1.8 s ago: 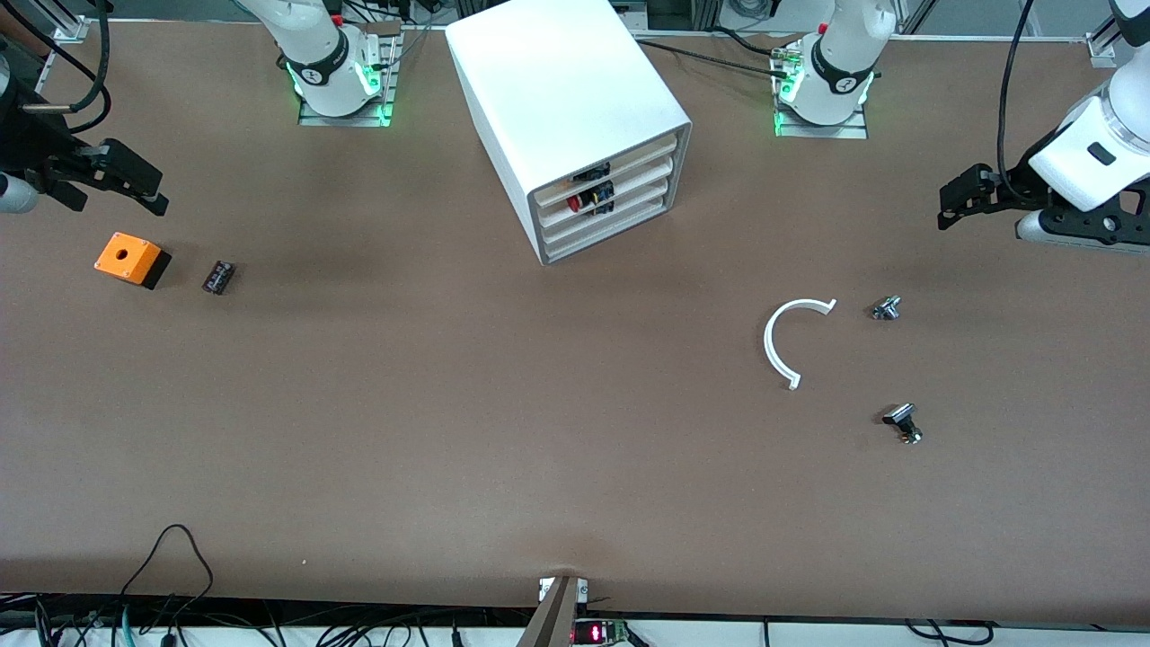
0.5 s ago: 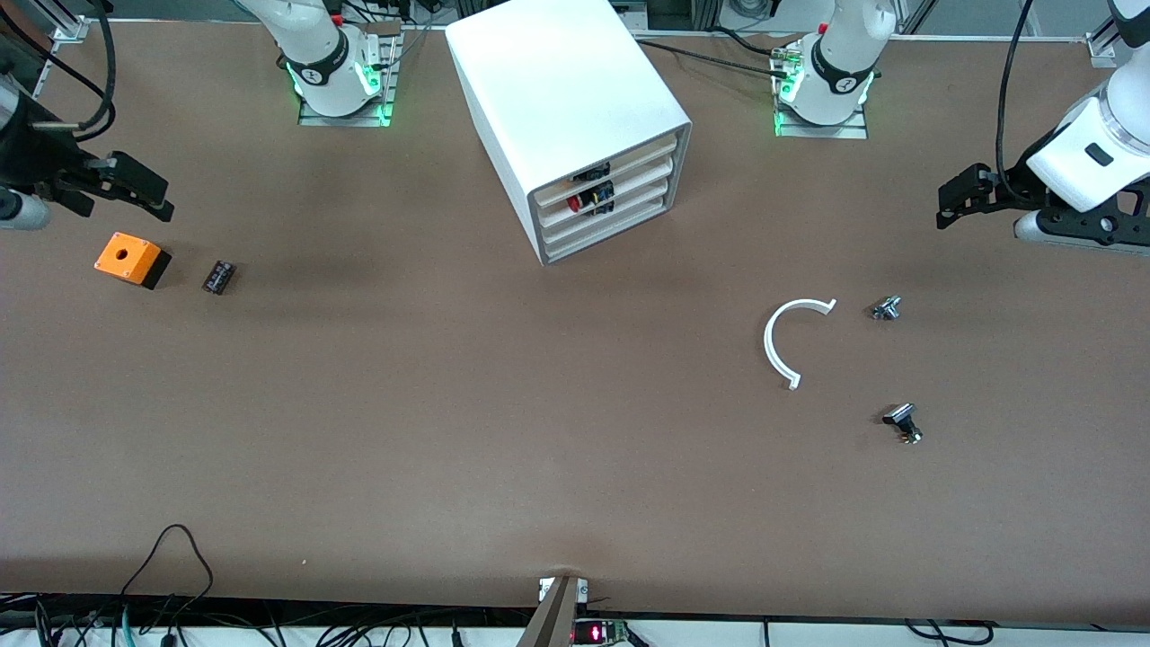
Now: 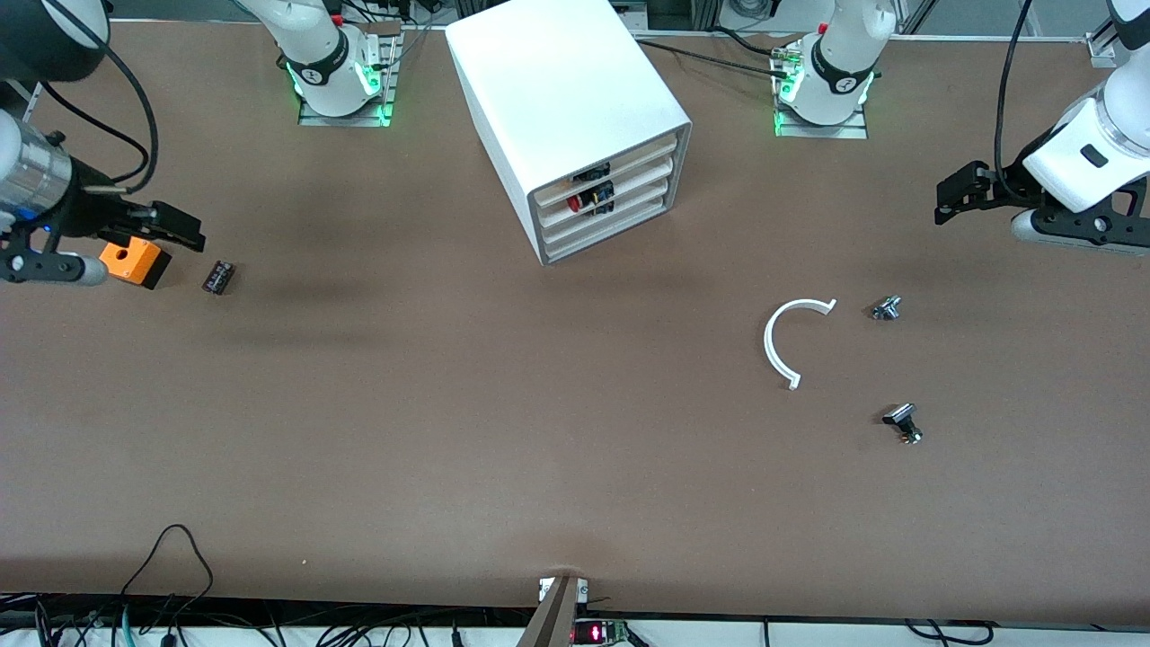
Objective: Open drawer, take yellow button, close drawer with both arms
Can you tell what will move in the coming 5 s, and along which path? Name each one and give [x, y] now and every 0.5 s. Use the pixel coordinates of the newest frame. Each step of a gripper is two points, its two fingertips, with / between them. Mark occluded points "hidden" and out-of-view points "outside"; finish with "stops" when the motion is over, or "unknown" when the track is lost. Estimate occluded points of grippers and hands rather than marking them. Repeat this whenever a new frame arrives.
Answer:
white drawer: [582, 117] [582, 117] [582, 117] [582, 117] [582, 117] [582, 117] [582, 117] [582, 117] [582, 117] [584, 121] [603, 160]
yellow push button with black body: [584, 174] [584, 174] [584, 174] [584, 174] [584, 174] [584, 174] [584, 174] [584, 174] [584, 174] [585, 177] [606, 212]
robot's left gripper: [938, 219]/[1008, 228] [935, 213]/[1004, 223] [871, 176]/[930, 194] [804, 184]/[850, 211] [726, 198]/[753, 227] [649, 213]/[661, 239] [655, 172]/[658, 199] [655, 158]/[654, 186] [634, 147]/[634, 170] [630, 155]/[630, 161] [655, 196]/[655, 202]
robot's right gripper: [128, 239]/[196, 244] [160, 258]/[223, 264] [202, 268]/[260, 279] [244, 269]/[301, 284] [278, 264]/[334, 282] [315, 256]/[369, 279] [359, 247]/[409, 276] [395, 249]/[443, 283] [414, 257]/[459, 295] [437, 251]/[479, 292] [474, 248]/[513, 293]

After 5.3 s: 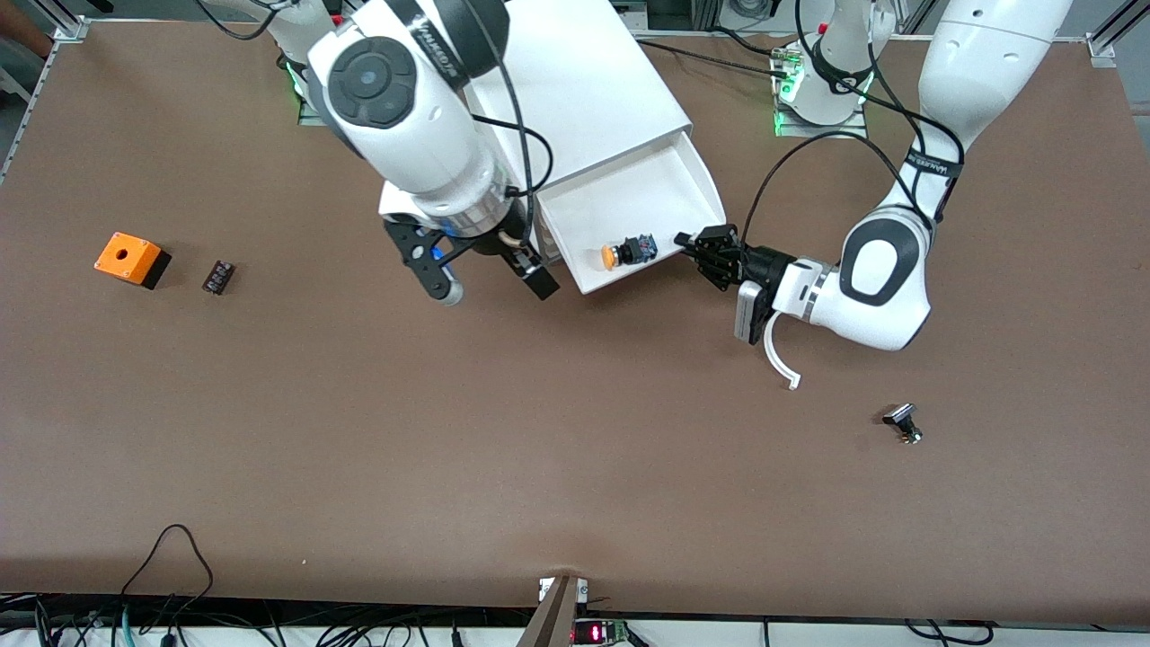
yellow push button with black body: [629, 252] [632, 261] [632, 261] [633, 260] [633, 259] [634, 257] [584, 264] [493, 285] [359, 324] [256, 355] [241, 364]
robot's left gripper: [675, 237]/[675, 242] [684, 248]/[686, 264] [742, 242]/[758, 272] [825, 265]/[866, 292] [872, 276]/[930, 306] [875, 286]/[936, 306] [863, 296]/[927, 309] [814, 325]/[876, 325] [735, 349]/[791, 335] [661, 307]/[713, 289] [642, 279]/[692, 261]
robot's right gripper: [510, 242]/[546, 289] [592, 237]/[624, 283] [628, 241]/[658, 284] [630, 241]/[659, 282] [631, 252]/[645, 273] [630, 247]/[644, 266] [609, 235]/[626, 254] [480, 268]/[503, 284] [327, 317]/[355, 323] [243, 348]/[269, 347] [227, 356]/[251, 354]

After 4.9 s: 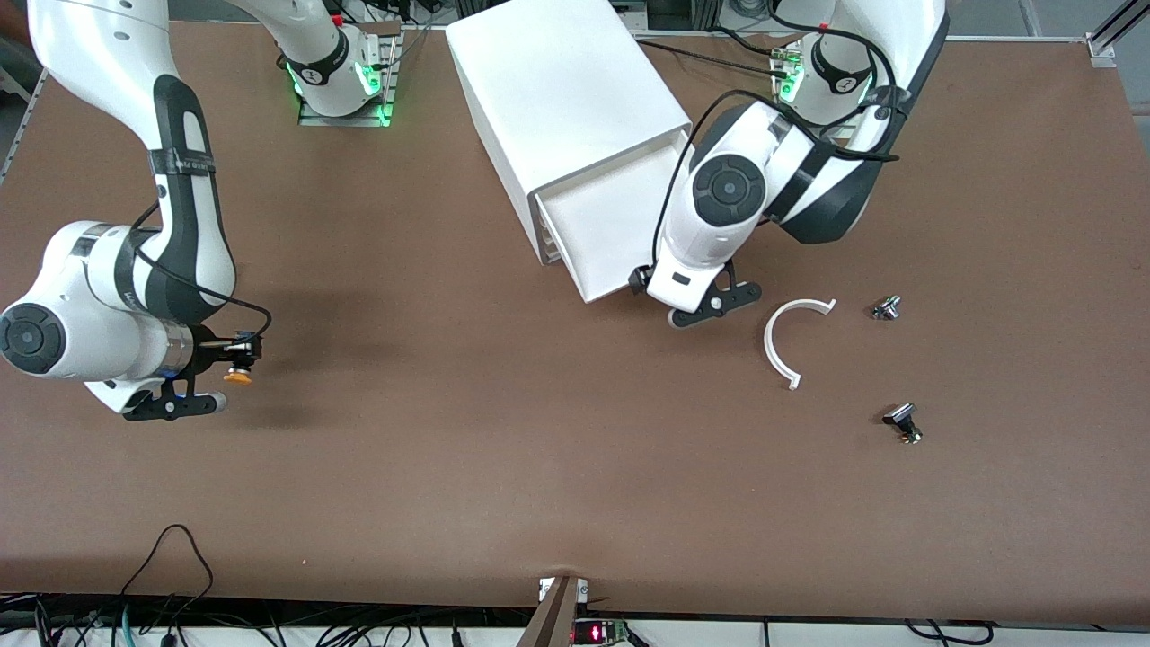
white drawer: [631, 212] [615, 185] [595, 144] [584, 120] stops
robot's left gripper: [647, 287]/[698, 269] [629, 259]/[677, 240] [604, 222]/[654, 206] [595, 203]/[644, 188] [593, 197]/[641, 182] [623, 212]/[676, 197] [756, 250]/[822, 249] [917, 219]/[990, 232] [936, 212]/[1007, 224] stops
robot's right gripper: [231, 354]/[255, 352] [230, 357]/[253, 355] [244, 359]/[267, 358] [228, 366]/[270, 362] [193, 359]/[244, 352] [145, 321]/[204, 307] [118, 286]/[184, 276] [94, 247]/[165, 237] [80, 206]/[157, 201] [83, 209]/[161, 207] [94, 212]/[169, 215]

